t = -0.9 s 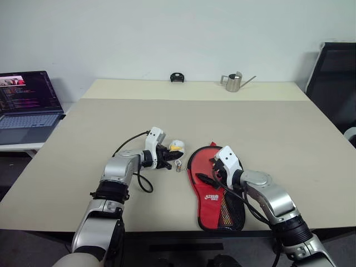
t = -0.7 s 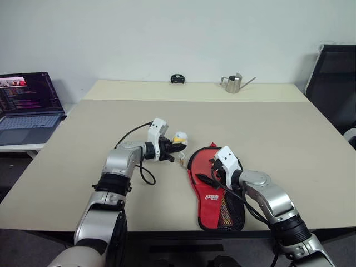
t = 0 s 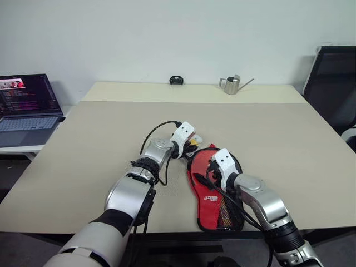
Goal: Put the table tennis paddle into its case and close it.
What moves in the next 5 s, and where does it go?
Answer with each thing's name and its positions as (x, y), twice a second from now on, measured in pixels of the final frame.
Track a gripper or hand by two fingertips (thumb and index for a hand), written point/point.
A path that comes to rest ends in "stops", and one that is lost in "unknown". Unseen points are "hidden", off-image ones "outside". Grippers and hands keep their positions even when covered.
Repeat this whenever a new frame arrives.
white plush duck keychain: (194, 142) (200, 137) hidden hidden hidden (225, 143) (221, 142) (230, 144) (229, 142) stops
white VR controller: hidden hidden (25, 121) (49, 126) (52, 162) (32, 156) hidden hidden hidden hidden hidden
left gripper: (198, 147)/(194, 141) (202, 139)/(198, 135) (210, 135)/(205, 131) (216, 129)/(211, 125) (226, 142)/(222, 138) (228, 145)/(222, 139) (216, 135)/(202, 127) (184, 133)/(173, 121) (199, 150)/(191, 136) (214, 171)/(209, 154) (221, 182)/(218, 163)
right gripper: (193, 174)/(208, 161) (195, 176)/(211, 164) (197, 182)/(213, 172) (195, 184)/(212, 175) (194, 185)/(211, 176) (193, 186)/(210, 177) (189, 181)/(202, 173) (199, 191)/(214, 176) (215, 186)/(230, 170) (230, 176)/(245, 161) (236, 163)/(252, 151)
human hand on the left: outside outside (34, 100)/(40, 113) (59, 106)/(62, 120) (71, 145)/(69, 156) (48, 136)/(64, 149) outside outside outside outside outside

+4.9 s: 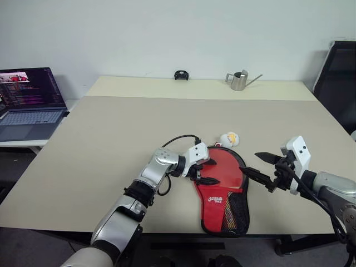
white plush duck keychain: (229, 140) (229, 140) (229, 140) (229, 139) (231, 140) (247, 143) (262, 166) (257, 207) (252, 248) (249, 256) (240, 258)
left gripper: (220, 182)/(217, 163) (223, 183)/(219, 164) (223, 184)/(219, 165) (222, 185)/(218, 167) (224, 183)/(219, 165) (226, 182)/(221, 164) (226, 183)/(222, 165) (227, 185)/(223, 166) stops
right gripper: (239, 167)/(254, 154) (227, 148)/(242, 139) (218, 136)/(233, 130) (218, 138)/(229, 132) (220, 139)/(228, 133) (235, 142)/(243, 136) (250, 167)/(257, 160) (248, 211)/(253, 202) (246, 255)/(249, 244) (244, 265)/(245, 243) (232, 232)/(234, 208)

